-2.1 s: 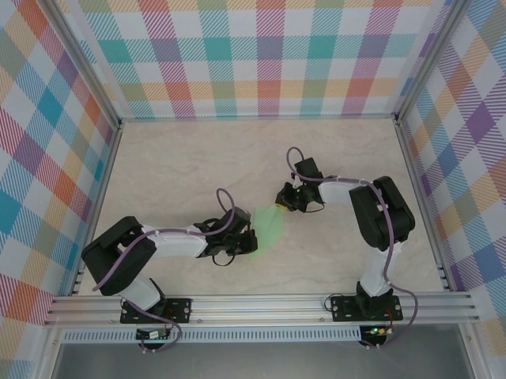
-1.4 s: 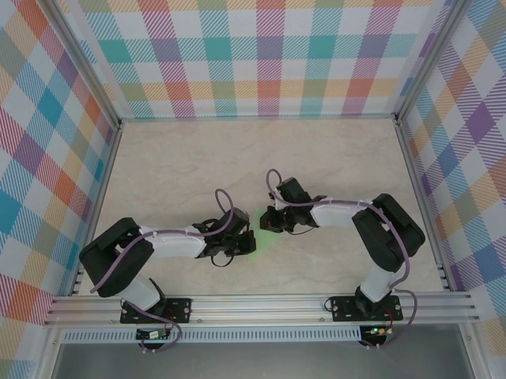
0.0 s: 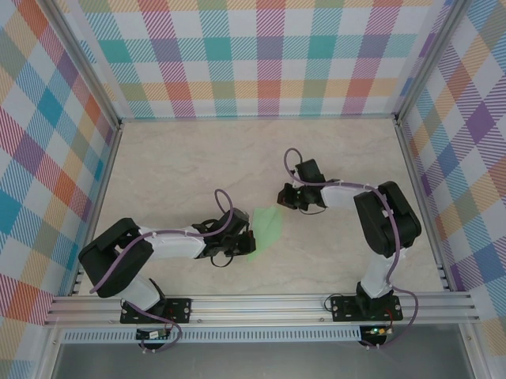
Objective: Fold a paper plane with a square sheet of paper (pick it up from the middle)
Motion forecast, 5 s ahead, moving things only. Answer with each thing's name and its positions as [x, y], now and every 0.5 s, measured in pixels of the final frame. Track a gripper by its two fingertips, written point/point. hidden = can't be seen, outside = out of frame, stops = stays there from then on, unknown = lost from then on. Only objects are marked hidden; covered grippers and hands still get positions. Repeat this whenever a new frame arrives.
robot's left gripper: [252, 247]/[252, 247] [251, 247]/[251, 247] [251, 247]/[251, 247] [249, 249]/[250, 248] [252, 237]/[254, 236] [261, 238]/[263, 237] [255, 246]/[257, 245] [247, 255]/[250, 255] [253, 242]/[256, 241] [250, 256]/[254, 255] [240, 263]/[244, 262]
robot's right gripper: [278, 201]/[279, 201] [265, 204]/[266, 205] [266, 222]/[267, 222] stops

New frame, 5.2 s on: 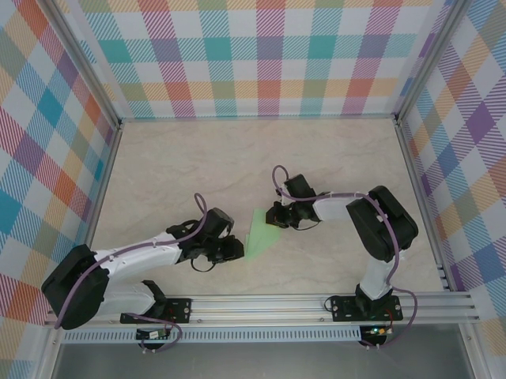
robot's left gripper: [237, 255]/[242, 254] [242, 236]/[249, 235] [243, 235]/[252, 234] [244, 235]/[253, 234] [244, 236]/[252, 235] [244, 236]/[251, 236] [244, 236]/[250, 236] [244, 236]/[250, 235] [243, 236]/[249, 235] [243, 236]/[248, 235] [238, 236]/[244, 235]
robot's right gripper: [265, 222]/[267, 223] [271, 212]/[278, 214] [277, 232]/[284, 236] [273, 234]/[280, 239] [273, 234]/[279, 239] [270, 232]/[277, 237] [272, 228]/[280, 233] [271, 230]/[279, 235] [258, 223]/[267, 228] [256, 222]/[263, 226] [256, 220]/[257, 221]

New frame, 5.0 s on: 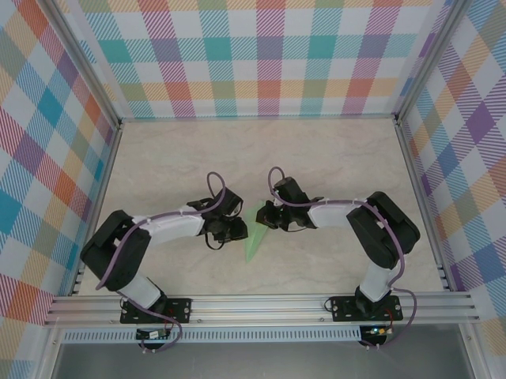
green folded paper: [255, 227] [274, 216] [296, 220] [273, 227] [271, 230] [267, 228] stops
robot's left gripper: [238, 236]/[244, 235] [204, 231]/[216, 227] [188, 237]/[205, 229] [184, 238]/[201, 229] [183, 240]/[200, 231] [184, 242]/[201, 233] [190, 245]/[208, 235] [213, 238]/[232, 229] [229, 230]/[247, 221] [233, 231]/[250, 221] [239, 228]/[256, 218]
robot's right gripper: [256, 221]/[257, 221] [273, 197]/[274, 197] [286, 205]/[287, 204] [268, 216]/[271, 215] [263, 224]/[267, 222] [258, 225]/[265, 222] [252, 207]/[272, 206] [285, 225]/[291, 228] [274, 231]/[275, 232] [274, 236]/[276, 237] [274, 235]/[276, 237]

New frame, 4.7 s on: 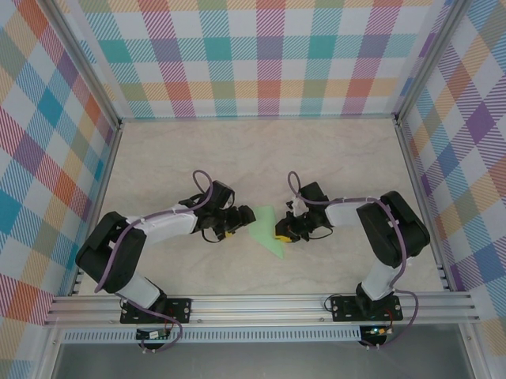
green folded paper: [266, 229] [266, 229] [266, 229] [266, 229] [266, 228] [266, 227] [262, 226] [259, 219] [256, 213] [256, 218] [258, 226]
robot's left gripper: [234, 231]/[252, 221] [241, 229]/[257, 219] [244, 230]/[261, 220] [244, 229]/[261, 220] [247, 230]/[263, 221] [247, 229]/[263, 221] [246, 228]/[262, 219] [233, 225]/[248, 214] [243, 214]/[251, 204] [245, 209]/[247, 207] [247, 218]/[247, 218]
robot's right gripper: [274, 236]/[276, 237] [274, 235]/[276, 236] [275, 230]/[277, 231] [277, 233]/[279, 234] [277, 232]/[281, 234] [274, 229]/[282, 232] [270, 231]/[273, 232] [268, 222]/[269, 222] [267, 218]/[267, 218] [267, 222]/[268, 223] [270, 226]/[277, 229]

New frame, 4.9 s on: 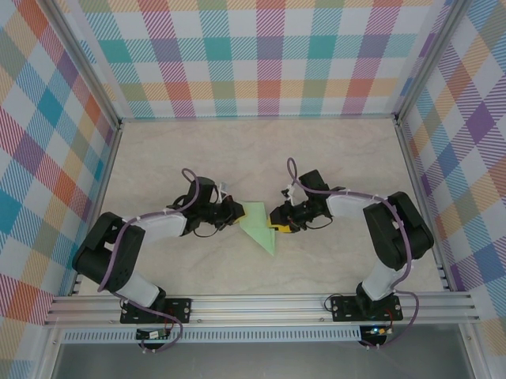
green folded paper: [258, 224] [259, 234] [259, 233] [258, 233] [258, 234] [257, 234] stops
robot's left gripper: [247, 214]/[247, 214] [248, 224]/[248, 224] [248, 223]/[248, 223] [248, 223]/[248, 223] [248, 224]/[248, 224] [240, 224]/[248, 218] [241, 224]/[241, 224] [240, 225]/[240, 225] [238, 226]/[241, 224] [222, 222]/[234, 215] [220, 224]/[232, 218]
robot's right gripper: [268, 225]/[273, 228] [275, 228]/[285, 228] [257, 257]/[267, 247] [256, 251]/[263, 244] [260, 246]/[262, 245] [260, 246]/[260, 246] [258, 248]/[261, 245] [261, 248]/[264, 246] stops

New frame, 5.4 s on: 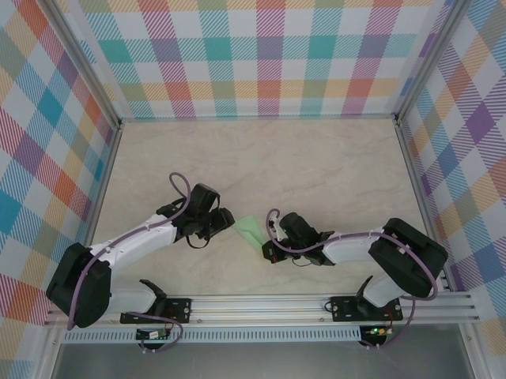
robot's left gripper: [219, 229]/[231, 222] [219, 230]/[230, 223] [221, 230]/[232, 223] [222, 230]/[233, 223] [224, 232]/[234, 225] [224, 231]/[235, 225] [228, 229]/[239, 222] [234, 228]/[244, 221] [242, 231]/[252, 226] [249, 233]/[259, 228] [259, 228]/[262, 226]
robot's right gripper: [262, 251]/[262, 251] [261, 250]/[261, 250] [262, 247]/[263, 247] [262, 241]/[262, 241] [263, 244]/[263, 244] [262, 244]/[262, 244] [262, 245]/[262, 245] [262, 244]/[262, 244] stops

